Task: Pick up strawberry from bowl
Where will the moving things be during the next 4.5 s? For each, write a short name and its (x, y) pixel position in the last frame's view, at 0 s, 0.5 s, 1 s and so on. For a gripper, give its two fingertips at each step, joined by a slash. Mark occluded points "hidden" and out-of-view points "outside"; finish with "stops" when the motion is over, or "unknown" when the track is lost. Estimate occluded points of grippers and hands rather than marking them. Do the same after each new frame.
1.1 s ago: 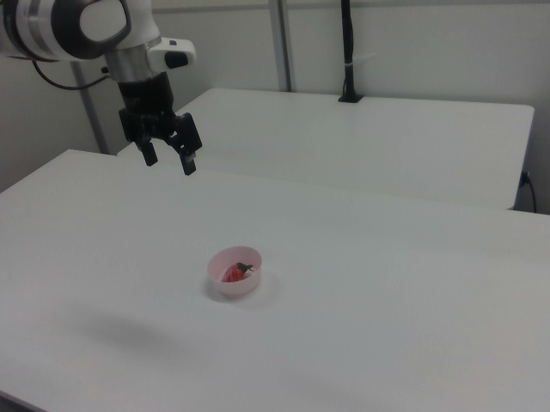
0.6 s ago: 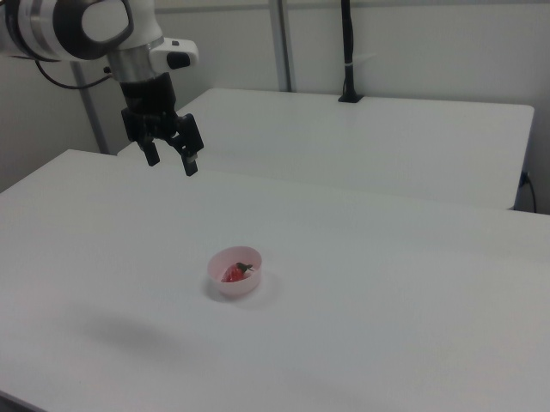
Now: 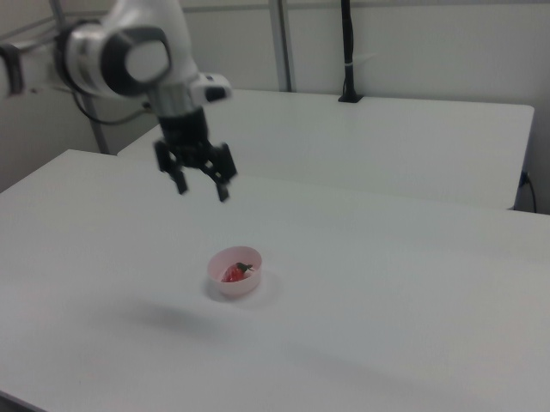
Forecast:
red strawberry: (236, 274) (235, 274) (234, 274) (229, 271) (225, 269) (224, 263) (235, 274) (258, 327) (254, 342) (252, 342)
small pink bowl: (235, 270) (233, 270) (232, 270) (225, 270) (218, 270) stops
gripper: (223, 198)/(185, 192) (252, 260)/(227, 247) (252, 277)/(231, 265) (244, 280)/(224, 269) (238, 275)/(226, 269) (234, 251)/(222, 246) (256, 271)/(240, 267) (271, 326)/(253, 323) (273, 320)/(242, 314) (219, 213)/(184, 206)

